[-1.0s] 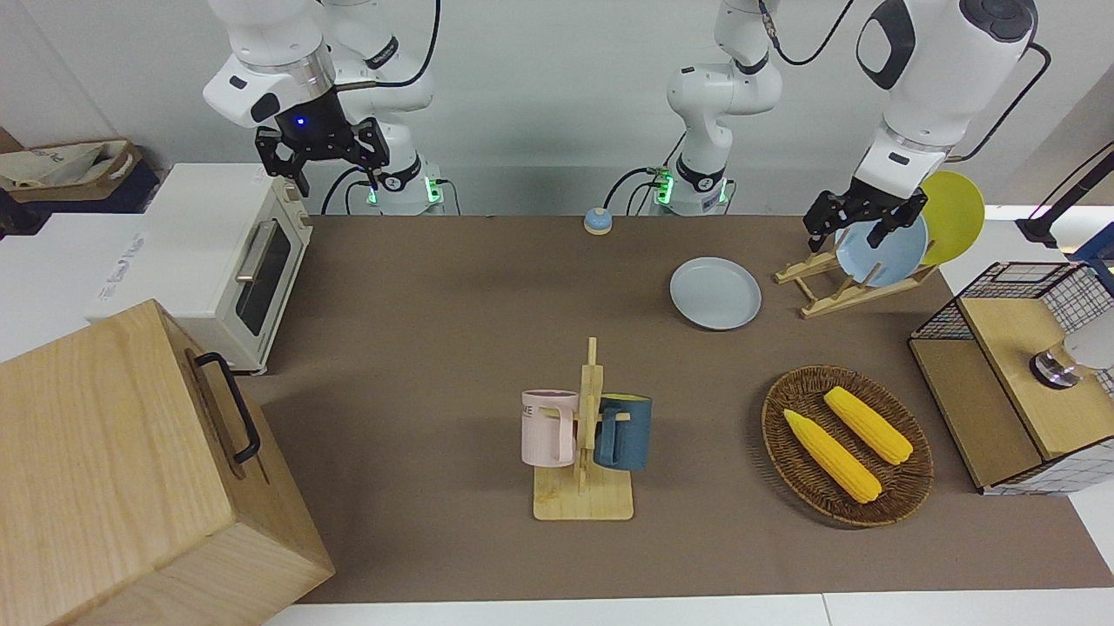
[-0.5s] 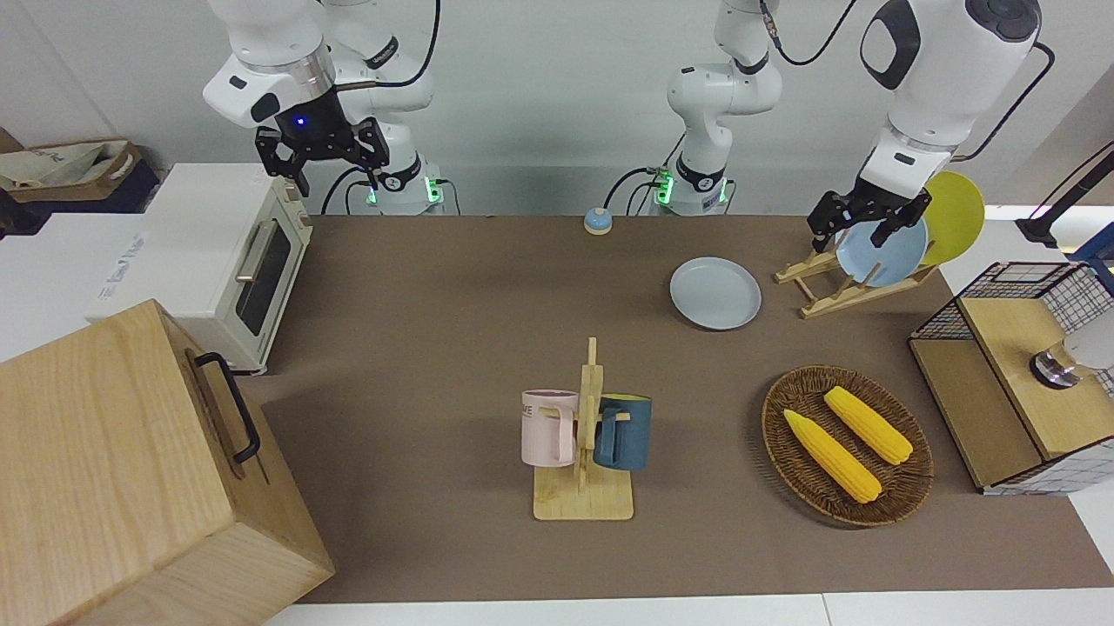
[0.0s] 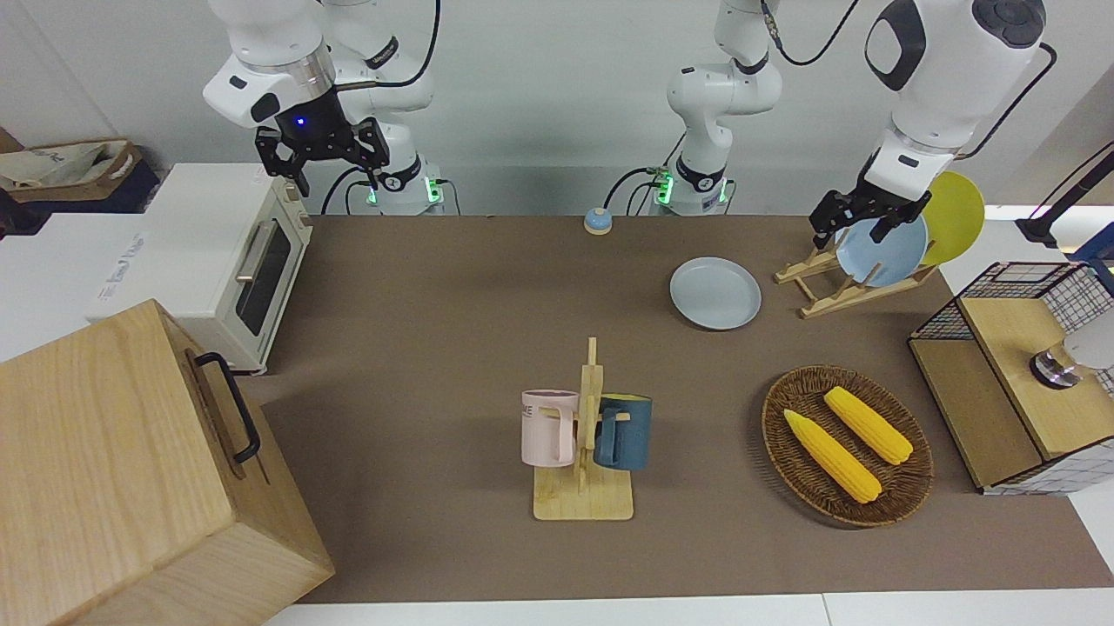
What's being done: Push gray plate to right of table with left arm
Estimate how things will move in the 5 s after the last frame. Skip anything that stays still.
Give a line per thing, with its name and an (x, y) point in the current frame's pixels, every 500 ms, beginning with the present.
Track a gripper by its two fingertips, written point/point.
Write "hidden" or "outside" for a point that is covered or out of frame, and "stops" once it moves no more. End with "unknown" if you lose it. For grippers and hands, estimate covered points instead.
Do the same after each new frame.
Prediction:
gray plate: (715, 292) (715, 292) (715, 292) (715, 292) (715, 292) (715, 292) (715, 293) (715, 294) (715, 295) (710, 300) (666, 302)
robot's left gripper: (819, 245)/(872, 238) (813, 231)/(864, 225) (775, 241)/(820, 236) (756, 264)/(798, 259) (746, 277)/(787, 273) (739, 289)/(777, 285) (750, 294)/(761, 293) (753, 296)/(757, 296) (753, 295)/(755, 295) (750, 296)/(752, 296) (698, 299)/(700, 299)

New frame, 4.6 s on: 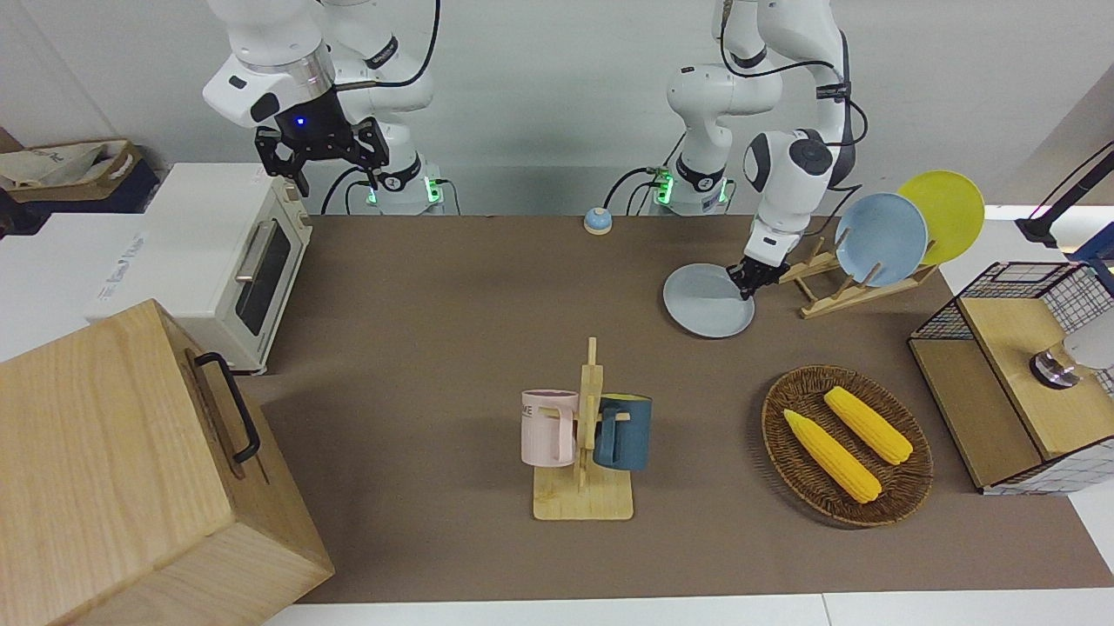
gray plate: (708, 301) (655, 302) (602, 303) (556, 292) (519, 289) (511, 290) stops
robot's left gripper: (743, 297)/(745, 297) (688, 298)/(689, 298) (636, 290)/(637, 290) (588, 278)/(590, 278) (552, 276)/(554, 275) (540, 276)/(544, 274) (528, 282)/(558, 268) (528, 283)/(563, 265) (562, 284)/(600, 263) (637, 287)/(680, 267) (727, 274)/(773, 260)

